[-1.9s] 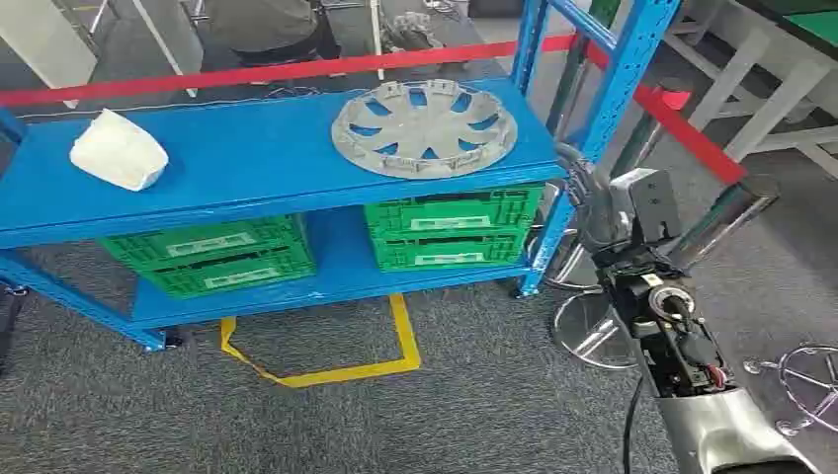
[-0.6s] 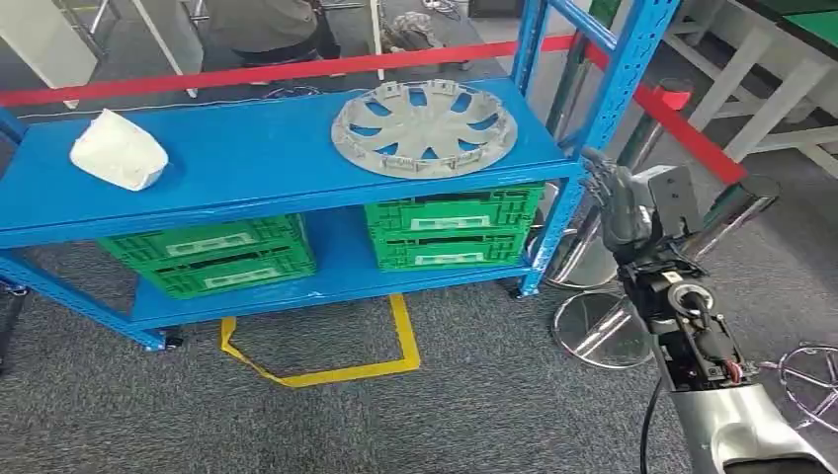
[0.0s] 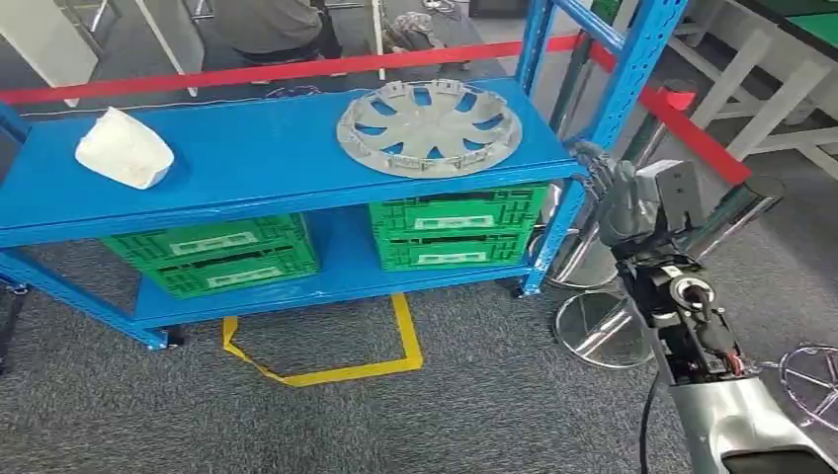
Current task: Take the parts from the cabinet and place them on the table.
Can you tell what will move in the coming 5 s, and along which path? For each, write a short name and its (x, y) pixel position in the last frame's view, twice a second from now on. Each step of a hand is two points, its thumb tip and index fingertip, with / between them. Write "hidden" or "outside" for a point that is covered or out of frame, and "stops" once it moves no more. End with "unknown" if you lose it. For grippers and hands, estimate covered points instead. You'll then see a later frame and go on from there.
silver wheel cover: (429, 128) (410, 134) (390, 139) (384, 147) (388, 155) (410, 165) (412, 175) (419, 185) (446, 195) (473, 204) (465, 212)
right robot hand: (589, 183)/(576, 144) (584, 185)/(569, 146) (579, 187)/(562, 147) (561, 179)/(543, 142) (533, 165)/(515, 131) (517, 164)/(495, 133) (491, 170)/(466, 140) (476, 172)/(451, 143) (476, 173)/(450, 144) (475, 174)/(449, 144) (482, 175)/(469, 147)

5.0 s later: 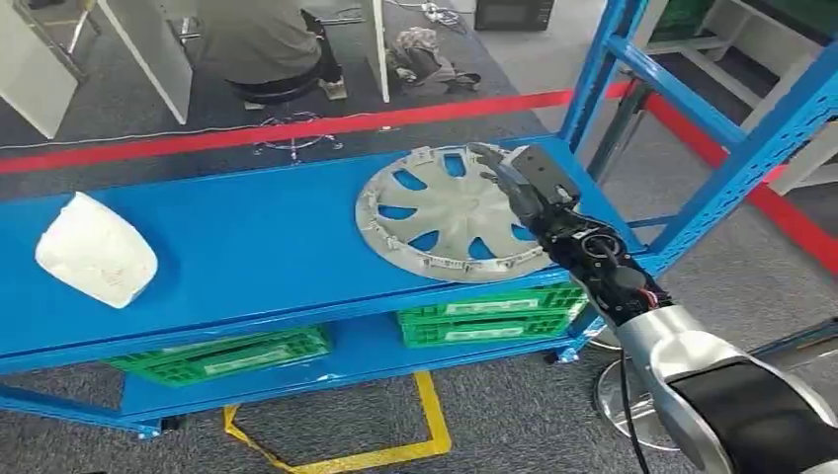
right robot hand: (482, 175)/(469, 147) (463, 177)/(449, 149) (455, 184)/(444, 154) (444, 223)/(456, 185) (448, 256)/(462, 196) (454, 264)/(450, 191) (460, 280)/(449, 210) (478, 306)/(472, 241) (500, 312)/(487, 247) (514, 293)/(498, 229) (496, 283)/(477, 217)

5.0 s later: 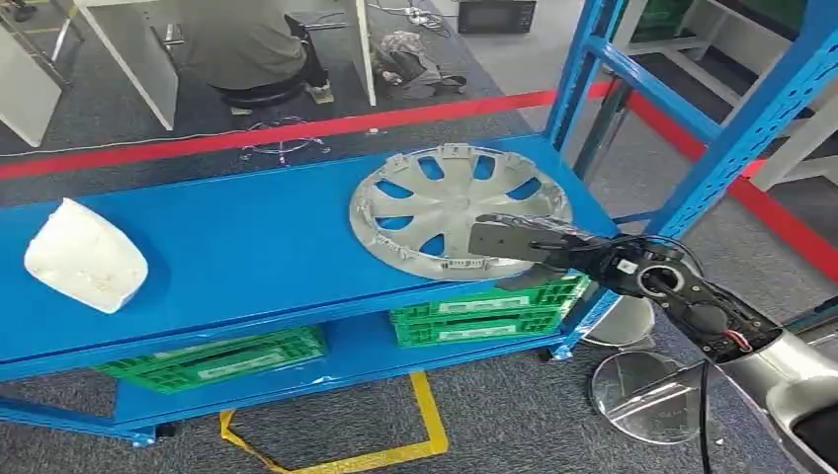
silver wheel cover: (461, 212) (461, 212) (461, 212) (461, 212) (461, 212) (445, 212) (436, 212) stops
right robot hand: (496, 283)/(477, 217) (494, 280)/(474, 213) (509, 277)/(489, 215) (524, 274)/(503, 217) (532, 271)/(511, 217) (505, 266)/(480, 205) (492, 258)/(466, 192) (513, 245)/(494, 181) (533, 235)/(519, 177) (522, 237)/(505, 180) (501, 239)/(481, 182)

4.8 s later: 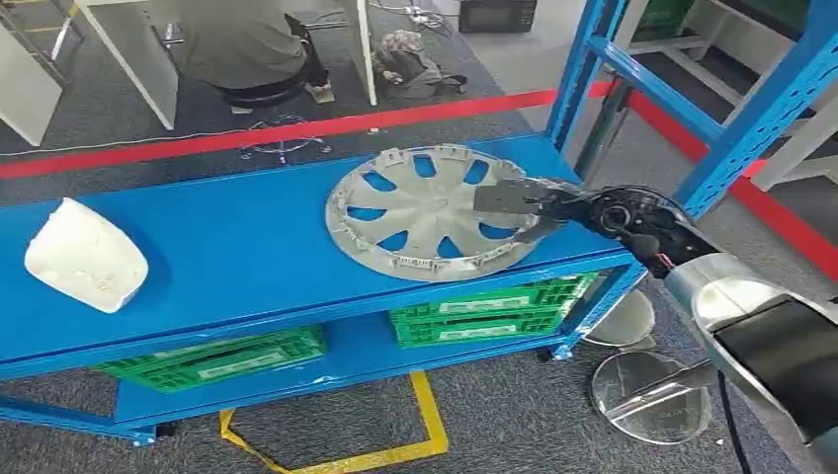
right robot hand: (515, 238)/(496, 182) (481, 240)/(459, 181) (448, 242)/(422, 181) (417, 254)/(391, 191) (404, 265)/(377, 199) (406, 274)/(379, 209) (420, 279)/(395, 215) (436, 282)/(415, 220) (449, 280)/(428, 221) (449, 280)/(427, 223) (443, 283)/(419, 229)

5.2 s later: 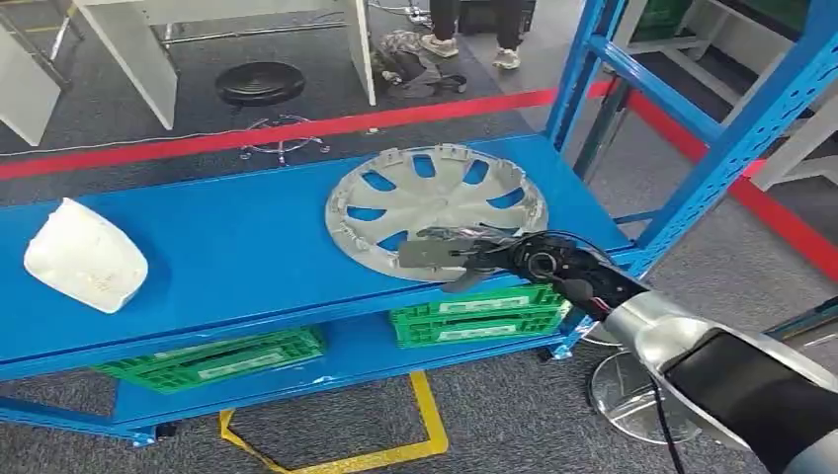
silver wheel cover: (436, 212) (436, 212) (428, 216) (409, 225) (407, 226) (401, 221) (404, 173) (416, 135) (389, 126) (353, 124) (316, 122)
right robot hand: (441, 287)/(418, 233) (440, 291)/(414, 238) (429, 300)/(399, 245) (411, 291)/(386, 261) (409, 290)/(386, 259) (395, 277)/(377, 243) (393, 186)/(393, 157) (417, 128)/(426, 102) (407, 115)/(416, 88) (387, 109)/(394, 81) (367, 103)/(372, 75)

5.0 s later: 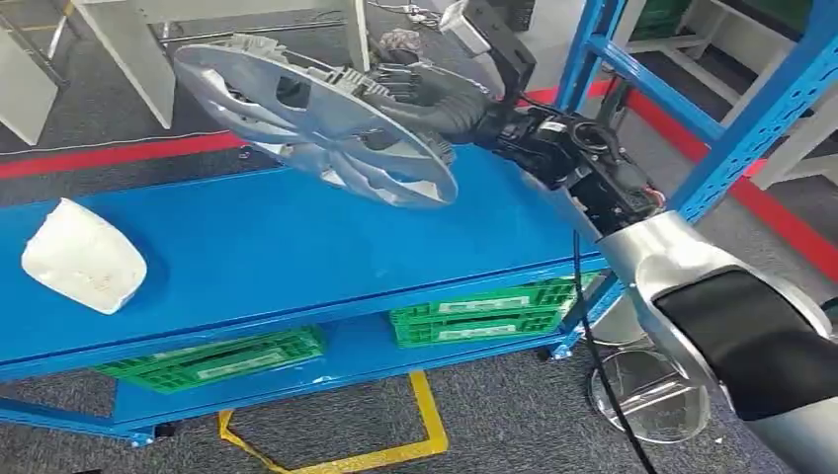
silver wheel cover: (316, 122) (276, 132) (233, 139) (189, 145) (163, 152) (162, 156) (160, 150) (147, 151) (131, 162) (130, 171) (150, 177)
right robot hand: (367, 103)/(372, 75) (342, 111)/(345, 84) (311, 119)/(316, 93) (285, 128)/(285, 100) (268, 137)/(264, 106) (264, 143)/(259, 112) (261, 144)/(258, 112) (257, 148)/(254, 114) (254, 154)/(249, 120) (255, 161)/(249, 127) (273, 168)/(267, 137)

